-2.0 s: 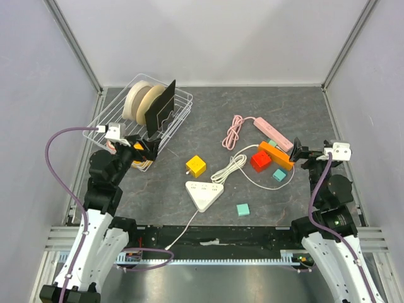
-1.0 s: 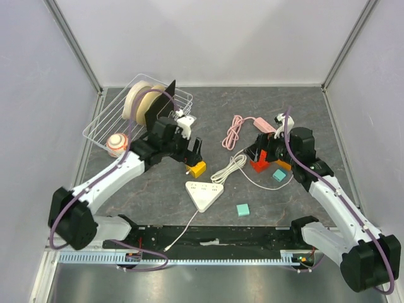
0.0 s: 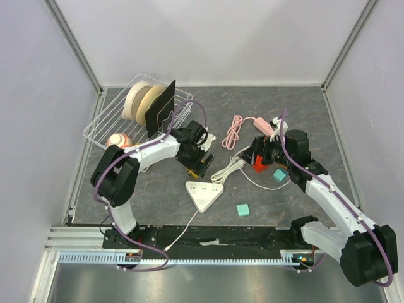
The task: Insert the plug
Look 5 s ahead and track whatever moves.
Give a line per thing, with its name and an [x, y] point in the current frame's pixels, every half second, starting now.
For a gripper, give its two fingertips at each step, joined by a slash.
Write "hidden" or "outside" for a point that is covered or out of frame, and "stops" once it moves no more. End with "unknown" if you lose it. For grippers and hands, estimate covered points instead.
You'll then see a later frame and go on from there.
yellow cube plug: [196, 169] [204, 161] [211, 153] hidden hidden hidden hidden [253, 142] [251, 144] stops
white triangular power strip: [204, 194] [204, 194] [204, 194] [204, 194] [204, 194] [204, 194] [204, 194] [204, 193] [204, 190] [201, 186] [194, 174]
robot's left gripper: [189, 167]/[202, 177] [191, 169]/[201, 178] [201, 150]/[211, 162] [211, 150]/[221, 164] [216, 149]/[226, 163] [217, 149]/[227, 163] [200, 155]/[218, 169] [190, 196]/[209, 204] [190, 204]/[209, 212] [180, 189]/[199, 198] [176, 161]/[195, 170]
robot's right gripper: [240, 155]/[255, 152] [239, 155]/[253, 153] [237, 143]/[250, 144] [223, 147]/[235, 148] [218, 150]/[231, 152] [217, 153]/[226, 153] [237, 143]/[250, 141] [248, 142]/[262, 141] [245, 145]/[258, 144] [246, 145]/[258, 144] [247, 148]/[260, 146]

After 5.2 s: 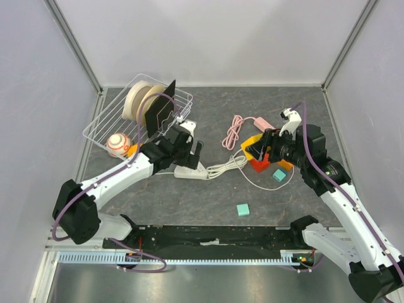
yellow cube plug: [253, 146] [254, 147] [254, 149] [257, 151] [257, 154] [251, 155] [243, 154] [236, 155] [232, 156] [224, 156] [219, 159]
white triangular power strip: [191, 170] [192, 169] [196, 179] stops
robot's left gripper: [177, 155]/[196, 161] [183, 153]/[201, 155] [207, 164]/[221, 172] [206, 147]/[223, 161] [231, 155]/[246, 174] [226, 152]/[244, 171] [220, 150]/[235, 169] [228, 147]/[241, 168] [231, 150]/[240, 165] [225, 154]/[233, 167] [220, 159]/[223, 170]
robot's right gripper: [247, 148]/[260, 146] [249, 149]/[262, 147] [249, 151]/[262, 150] [251, 152]/[263, 157] [250, 151]/[260, 161] [245, 151]/[254, 161] [236, 150]/[245, 158] [230, 152]/[239, 159] [227, 154]/[235, 161] [224, 153]/[237, 157] [224, 161]/[234, 147]

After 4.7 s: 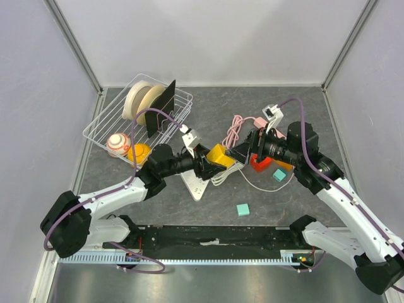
yellow cube plug: [220, 157] [218, 161] [219, 162] [221, 163] [225, 161] [230, 163] [229, 172] [232, 171] [233, 172] [228, 177] [223, 182]
white triangular power strip: [197, 181] [197, 181] [197, 181] [197, 181] [197, 181] [199, 181] [202, 182] [205, 183] [205, 183] [206, 184] [209, 186]
robot's left gripper: [220, 156]/[226, 167] [222, 162]/[223, 174] [224, 163]/[223, 175] [225, 163]/[224, 175] [212, 155]/[220, 169] [182, 166]/[199, 167] [185, 174]/[201, 171] [198, 193]/[213, 188] [178, 176]/[194, 169] [189, 184]/[203, 179] [190, 189]/[200, 185]
robot's right gripper: [226, 152]/[239, 146] [221, 167]/[228, 152] [220, 169]/[222, 155] [220, 167]/[221, 156] [224, 162]/[228, 152] [229, 157]/[241, 155] [225, 170]/[237, 171] [228, 164]/[240, 167] [229, 167]/[241, 170] [224, 172]/[237, 174] [219, 177]/[232, 179]

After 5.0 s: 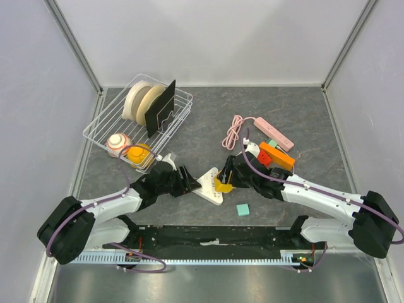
yellow cube plug: [223, 182] [223, 181] [218, 177] [213, 172] [210, 169] stops
robot's left gripper: [190, 189]/[200, 185] [192, 188]/[203, 183] [192, 186]/[195, 184] [185, 189]/[188, 186] stops
robot's right gripper: [219, 177]/[232, 179] [218, 175]/[231, 177] [216, 175]/[229, 177] [203, 168]/[217, 168] [203, 164]/[216, 164] stops

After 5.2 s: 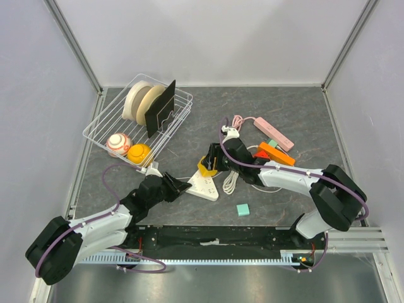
yellow cube plug: [208, 167] [206, 166] [205, 168] [204, 170] [203, 170] [201, 169] [197, 166] [198, 167] [198, 168] [202, 150] [201, 150]
white triangular power strip: [203, 186] [203, 186] [203, 186] [203, 187] [202, 187] [200, 186] [197, 183] [196, 183] [195, 182] [197, 167] [197, 167]
robot's left gripper: [186, 188]/[189, 185] [186, 188]/[189, 185] [187, 189]/[190, 185] [187, 190]/[190, 187] [186, 190]/[189, 186] [185, 190]/[188, 186] [180, 187]/[182, 183] [179, 187]/[182, 183] [177, 183]/[181, 180] [181, 166]/[185, 163] [173, 168]/[185, 161]
robot's right gripper: [203, 162]/[215, 161] [200, 162]/[213, 161] [198, 166]/[212, 163] [198, 169]/[212, 166] [198, 170]/[212, 167] [196, 170]/[210, 167] [187, 167]/[200, 162] [189, 166]/[202, 162] [191, 175]/[212, 169] [226, 193]/[246, 189] [238, 209]/[257, 206]

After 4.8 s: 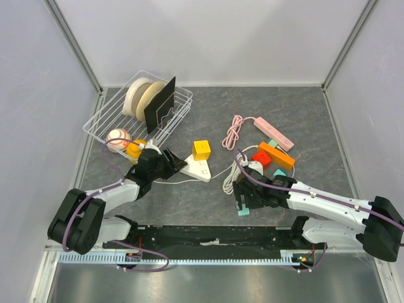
yellow cube plug: [201, 150] [201, 150] [201, 150] [201, 150] [201, 150] [202, 149] [207, 142] [210, 139] stops
white triangular power strip: [197, 167] [197, 167] [197, 167] [197, 167] [197, 167] [197, 166] [199, 159] [199, 154] stops
white coiled cable: [235, 175] [235, 175] [235, 175] [235, 175] [235, 175] [235, 175] [235, 175] [224, 178] [216, 180] stops
red cube plug: [260, 161] [260, 161] [260, 161] [260, 161] [260, 161] [260, 161] [260, 162] [248, 171] [240, 177] stops
orange power strip: [276, 156] [276, 156] [276, 156] [276, 156] [276, 156] [276, 156] [275, 157] [264, 164] [256, 170] stops
light teal adapter: [243, 210] [243, 210] [243, 210] [240, 209] [234, 208] [231, 207] [231, 207] [231, 207] [231, 207] [231, 207] hidden
dark teal adapter: [279, 175] [279, 175] [279, 175] [279, 175] hidden [279, 175] [278, 177] [264, 187] hidden hidden hidden
robot's left gripper: [178, 168]/[186, 163] [173, 166]/[186, 162] [182, 171]/[196, 170] [187, 176]/[202, 175] [189, 179]/[204, 178] [190, 182]/[204, 180] [189, 161]/[203, 157] [193, 156]/[207, 154] [186, 159]/[201, 157] [177, 160]/[191, 158] [175, 169]/[190, 167]
robot's right gripper: [237, 206]/[257, 203] [237, 204]/[257, 201] [234, 206]/[251, 204] [231, 211]/[245, 209] [217, 194]/[235, 191] [255, 153]/[275, 158] [271, 147]/[289, 153] [250, 163]/[266, 165] [239, 168]/[255, 168] [225, 211]/[240, 203] [226, 211]/[238, 204]

